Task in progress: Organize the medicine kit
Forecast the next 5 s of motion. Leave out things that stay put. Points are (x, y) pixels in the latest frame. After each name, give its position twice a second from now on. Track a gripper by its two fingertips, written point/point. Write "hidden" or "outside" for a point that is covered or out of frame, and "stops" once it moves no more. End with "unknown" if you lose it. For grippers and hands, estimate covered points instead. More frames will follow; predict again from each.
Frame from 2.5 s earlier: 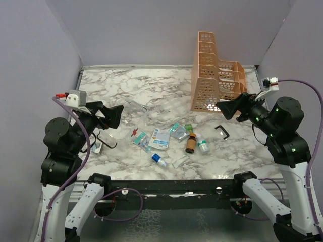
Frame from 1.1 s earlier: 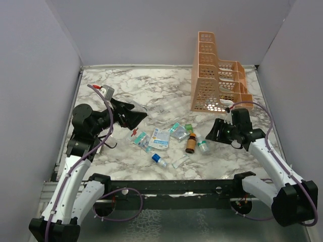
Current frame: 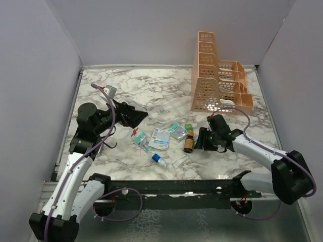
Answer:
white bottle with green label: (200, 142) (193, 133) (184, 129) (176, 130) (171, 134) (166, 134) (144, 121) (129, 115) (133, 121) (136, 122) (138, 121)
robot's left gripper: (135, 107)/(147, 112) (138, 114)/(148, 118) (147, 123)/(155, 126) (165, 133)/(171, 133) (170, 132)/(175, 130) (166, 132)/(170, 130) (133, 106)/(138, 103) (125, 115)/(130, 110) (132, 121)/(136, 115) (135, 122)/(140, 115) (136, 122)/(140, 117)
robot's right gripper: (196, 147)/(203, 148) (194, 140)/(200, 139) (184, 139)/(186, 136) (177, 140)/(178, 138) (172, 144)/(173, 141) (172, 143)/(176, 138) (181, 135)/(186, 132) (180, 136)/(185, 135) (181, 139)/(185, 139) stops

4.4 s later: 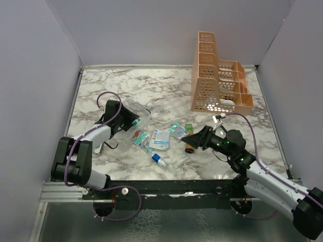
white bottle with green label: (136, 122) (138, 121) (140, 121) (142, 121) (143, 121) (143, 121) (143, 121) hidden hidden hidden hidden
brown bottle with orange cap: (190, 143) (190, 143) (190, 143) (190, 143) (190, 143) (190, 143) (190, 138) (185, 135) (182, 136) stops
robot's left gripper: (134, 122)/(138, 116) (135, 123)/(140, 116) (138, 121)/(141, 118) (132, 119)/(142, 114) (126, 110)/(140, 107) (131, 113)/(145, 113) (134, 112)/(147, 113) (147, 115)/(157, 119) (169, 131)/(176, 131) (178, 140)/(185, 140) (179, 138)/(183, 138)
robot's right gripper: (182, 139)/(187, 139) (182, 138)/(187, 139) (183, 139)/(187, 140) (188, 137)/(196, 141) (189, 145)/(199, 149) (186, 147)/(194, 149) (187, 146)/(193, 147) (182, 140)/(186, 139) (180, 144)/(183, 142) stops

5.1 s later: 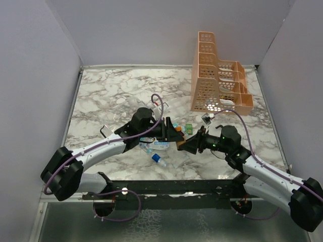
brown bottle with orange cap: (180, 138) (168, 123) (126, 108) (123, 115) (125, 122) (131, 124) (135, 124) stops
robot's left gripper: (179, 138)/(183, 138) (165, 123)/(171, 123) (120, 107)/(128, 105) (115, 115)/(122, 113) (125, 123)/(131, 120) (133, 129)/(138, 125) (133, 127)/(142, 121) (129, 127)/(137, 123) (133, 125)/(136, 124) (137, 127)/(140, 126) (136, 129)/(142, 126)
robot's right gripper: (179, 146)/(182, 143) (185, 137)/(190, 134) (189, 134)/(194, 134) (187, 135)/(193, 136) (185, 138)/(190, 140) (185, 139)/(191, 141) (186, 139)/(193, 141) (187, 139)/(194, 141) (187, 139)/(194, 141) (188, 139)/(195, 141) (189, 140)/(196, 142)

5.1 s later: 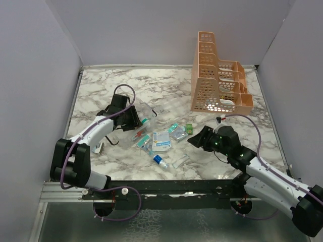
small blue and white bottle: (160, 161) (160, 161) (160, 161) (160, 161) (160, 161) (161, 149) (159, 130) (152, 126) (144, 123) (141, 119) hidden
robot's left gripper: (135, 127)/(142, 125) (132, 116)/(142, 114) (124, 111)/(139, 111) (124, 112)/(138, 113) (125, 114)/(139, 114) (132, 116)/(146, 118) (145, 122)/(154, 126) (148, 125)/(155, 126) (148, 126)/(151, 126) (139, 109)/(144, 111) (129, 112)/(133, 114)
robot's right gripper: (189, 140)/(196, 142) (188, 140)/(196, 143) (167, 156)/(176, 153) (162, 170)/(169, 164) (163, 168)/(167, 165) (167, 158)/(170, 157) (159, 137)/(161, 136) (150, 136)/(153, 135) (143, 138)/(147, 137) (148, 138)/(157, 136) (161, 138)/(170, 137)

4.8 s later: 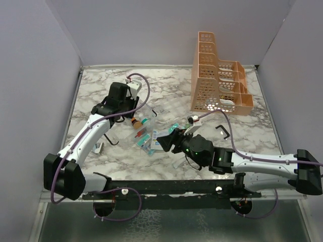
robot's left gripper: (130, 109)/(135, 111) (129, 109)/(133, 111) (129, 111)/(134, 115) (128, 110)/(132, 113) (121, 115)/(133, 116) (120, 118)/(128, 115) (122, 118)/(128, 115) (128, 115)/(132, 113) (125, 111)/(133, 108) (117, 96)/(129, 92) (110, 114)/(128, 112)
robot's right gripper: (158, 138)/(167, 137) (164, 139)/(173, 138) (165, 139)/(174, 138) (165, 139)/(174, 138) (167, 140)/(175, 140) (168, 140)/(177, 139) (170, 140)/(179, 139) (170, 139)/(179, 139) (171, 140)/(180, 140) (170, 143)/(180, 143) (169, 137)/(179, 138)

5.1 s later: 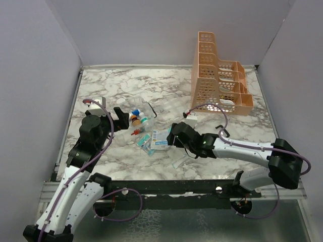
white and blue flat packet: (160, 140) (160, 140) (159, 140) (163, 136) (165, 133) (160, 132) (151, 126) (135, 118) (120, 119) (123, 117) (125, 116)
robot's left gripper: (109, 115)/(128, 113) (112, 115)/(130, 115) (115, 115)/(132, 116) (123, 116)/(140, 119) (138, 126)/(150, 127) (149, 128)/(155, 127) (152, 123)/(152, 123) (125, 109)/(125, 109) (116, 118)/(116, 117) (116, 125)/(116, 124) (115, 126)/(121, 124)
robot's right gripper: (168, 138)/(178, 139) (165, 140)/(173, 141) (166, 142)/(167, 142) (171, 137)/(171, 137) (174, 133)/(174, 133) (170, 132)/(170, 132) (165, 132)/(167, 132) (169, 131)/(175, 131) (172, 137)/(178, 137) (173, 140)/(179, 140) (173, 140)/(179, 140)

